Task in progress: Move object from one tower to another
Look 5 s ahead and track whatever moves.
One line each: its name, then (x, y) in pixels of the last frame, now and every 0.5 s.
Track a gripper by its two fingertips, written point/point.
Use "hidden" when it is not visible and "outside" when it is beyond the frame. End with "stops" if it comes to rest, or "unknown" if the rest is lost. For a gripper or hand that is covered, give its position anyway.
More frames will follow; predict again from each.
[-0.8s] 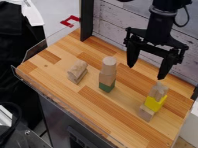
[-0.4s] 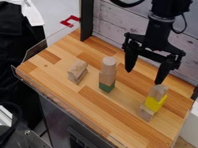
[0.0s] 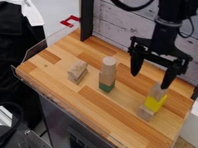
cross-shaped wooden block: (158, 92) (158, 92) (158, 92) (158, 92) (142, 75) (123, 54) (111, 44) (111, 51) (110, 55) (109, 57) (110, 57)
black robot gripper: (134, 76)/(163, 89) (138, 85)/(166, 99) (142, 89)/(165, 100) (147, 93)/(164, 102) (133, 77)/(149, 84) (114, 56)/(130, 61) (102, 46)/(118, 50) (101, 53)/(117, 56) (100, 57)/(116, 60) (99, 60)/(116, 63) (97, 61)/(118, 65)

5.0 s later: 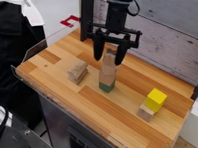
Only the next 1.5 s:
black robot gripper: (97, 61)/(118, 65) (97, 46)/(126, 52) (115, 56)/(146, 66) (131, 78)/(161, 90)

